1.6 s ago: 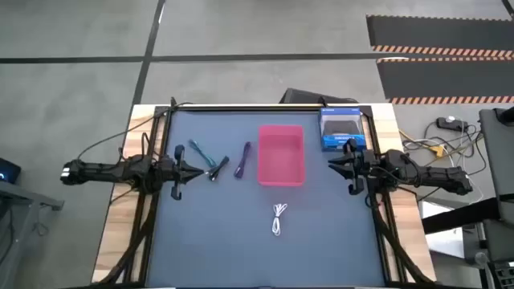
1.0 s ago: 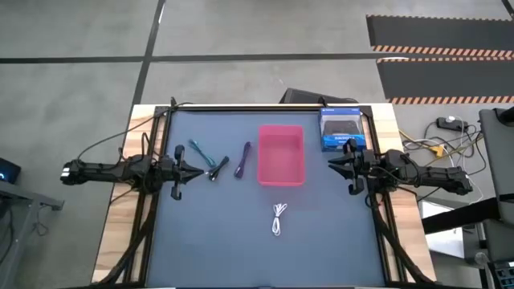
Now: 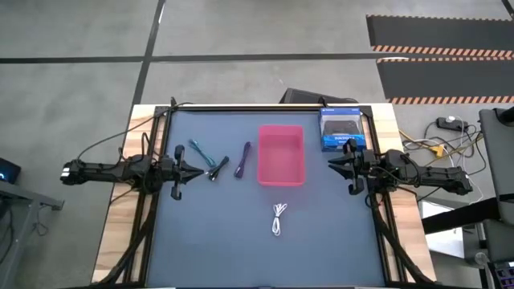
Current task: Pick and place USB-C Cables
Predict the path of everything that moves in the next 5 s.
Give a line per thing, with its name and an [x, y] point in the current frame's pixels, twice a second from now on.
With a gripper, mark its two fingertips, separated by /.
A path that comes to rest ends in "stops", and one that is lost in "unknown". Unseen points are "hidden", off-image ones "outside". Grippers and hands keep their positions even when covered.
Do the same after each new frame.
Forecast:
robot's left gripper: [204, 174]/[204, 174] [204, 174]/[204, 174] [204, 174]/[204, 174] [204, 167]/[204, 167] [179, 146]/[179, 146] [164, 139]/[164, 139] [157, 123]/[157, 123] [178, 116]/[178, 116] [194, 111]/[194, 111] [203, 111]/[203, 111] [209, 126]/[209, 126]
robot's right gripper: [324, 167]/[324, 165] [324, 167]/[324, 165] [325, 167]/[324, 164] [347, 134]/[346, 132] [341, 128]/[342, 126] [332, 112]/[333, 111] [337, 99]/[338, 97] [330, 86]/[331, 85] [314, 83]/[316, 82] [298, 88]/[300, 87] [259, 138]/[261, 138]

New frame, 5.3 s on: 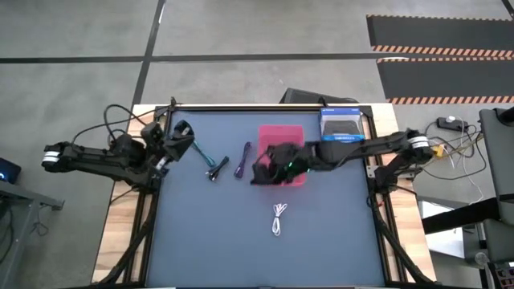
white coiled cable: [278, 218] [278, 218] [278, 218] [278, 218] [278, 218] [277, 219] [276, 219] [276, 220] [273, 208] [271, 188] [270, 170]
robot's left gripper: [192, 138]/[192, 138] [175, 134]/[175, 134] [181, 136]/[181, 136] [181, 136]/[181, 136] [183, 136]/[183, 136] [183, 136]/[183, 136] [189, 137]/[189, 137] [190, 138]/[190, 138] [190, 138]/[190, 138] [191, 134]/[191, 134] [193, 131]/[193, 131]
robot's right gripper: [250, 184]/[252, 184] [269, 204]/[272, 204] [264, 216]/[267, 216] [271, 215]/[281, 214] [271, 216]/[282, 215] [272, 218]/[281, 217] [273, 218]/[275, 218] [273, 220]/[274, 220] [270, 206]/[271, 206] [267, 185]/[269, 185] [267, 166]/[268, 166]

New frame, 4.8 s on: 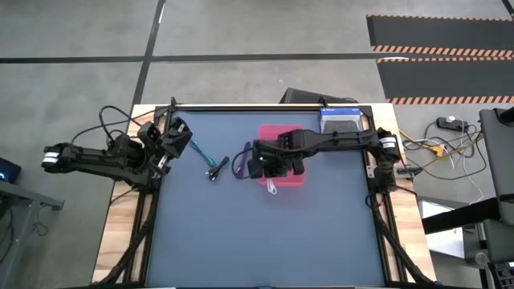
white coiled cable: [270, 177] [271, 160] [273, 144] [275, 142] [278, 145] [278, 146] stops
robot's left gripper: [191, 133]/[191, 133] [195, 129]/[195, 129] [196, 126]/[196, 126] [198, 125]/[198, 125] [199, 125]/[199, 125] [200, 126]/[200, 126] [199, 126]/[199, 126] [199, 126]/[199, 126] [219, 140]/[219, 140] [227, 165]/[227, 165] [239, 179]/[239, 179]
robot's right gripper: [267, 176]/[268, 176] [264, 147]/[265, 147] [269, 138]/[270, 138] [275, 146]/[276, 146] [276, 146]/[277, 146] [276, 147]/[277, 147] [275, 147]/[277, 147] [272, 148]/[278, 147] [269, 147]/[274, 145] [283, 128]/[286, 126] [306, 114]/[307, 112]

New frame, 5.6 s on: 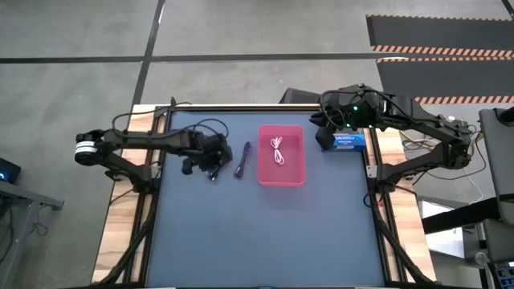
teal coiled cable: hidden [202, 153] [202, 153] [202, 153] [202, 154] [202, 155] [202, 153] [218, 142] [233, 131] [248, 120] [254, 116]
robot's left gripper: [217, 167]/[217, 167] [204, 151]/[204, 151] [200, 150]/[202, 148] [199, 153]/[204, 149] [199, 153]/[204, 149] [200, 153]/[201, 152] [202, 149]/[202, 148] [218, 130]/[219, 130] [240, 115]/[241, 116] [251, 120]/[251, 121] [259, 118]/[259, 118]
robot's right gripper: [309, 120]/[310, 118] [308, 120]/[309, 118] [308, 120]/[309, 118] [308, 120]/[309, 118] [308, 120]/[309, 118] [308, 120]/[309, 119] [308, 120]/[309, 119] [307, 125]/[308, 123] [290, 128]/[290, 126] [271, 126]/[272, 118] [262, 126]/[263, 116]

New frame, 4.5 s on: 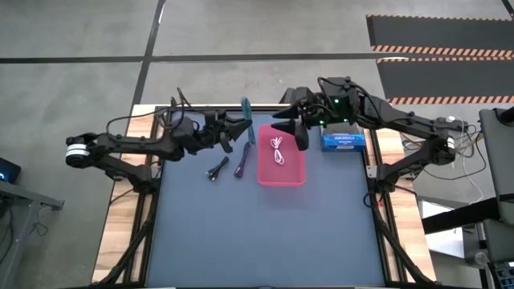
teal coiled cable: [248, 120] [254, 116] [258, 114] [260, 115] [262, 115] [273, 114] [273, 131] [274, 146] [279, 148] [281, 147] [284, 146]
robot's left gripper: [251, 120]/[251, 121] [259, 118]/[259, 118] [264, 117]/[264, 118] [264, 116]/[264, 117] [264, 116]/[264, 119] [258, 122]/[260, 129] [234, 120]/[237, 129] [213, 116]/[215, 126] [210, 117]/[213, 126] stops
robot's right gripper: [271, 126]/[272, 118] [262, 126]/[263, 116] [260, 129]/[261, 120] [261, 127]/[261, 123] [262, 127]/[262, 126] [274, 126]/[274, 126] [272, 135]/[273, 135] [275, 153]/[276, 153] [279, 154]/[280, 154] [281, 150]/[282, 150] [284, 149]/[284, 149]

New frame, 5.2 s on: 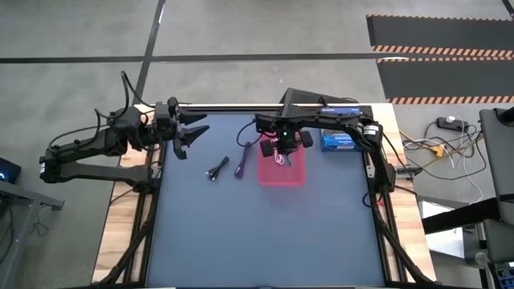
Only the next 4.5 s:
robot's left gripper: [207, 116]/[209, 125] [206, 113]/[209, 123] [211, 115]/[214, 124] [214, 116]/[217, 126] [214, 116]/[217, 125] [214, 116]/[217, 125] [217, 117]/[220, 127] [230, 131]/[234, 137] [213, 160]/[221, 164] [213, 166]/[219, 171]
robot's right gripper: [285, 154]/[286, 154] [286, 159]/[286, 159] [287, 159]/[287, 158] [286, 157]/[287, 157] [285, 157]/[286, 156] [284, 157]/[287, 156] [281, 154]/[288, 153] [281, 144]/[287, 142] [287, 132]/[291, 129] [288, 131]/[291, 129]

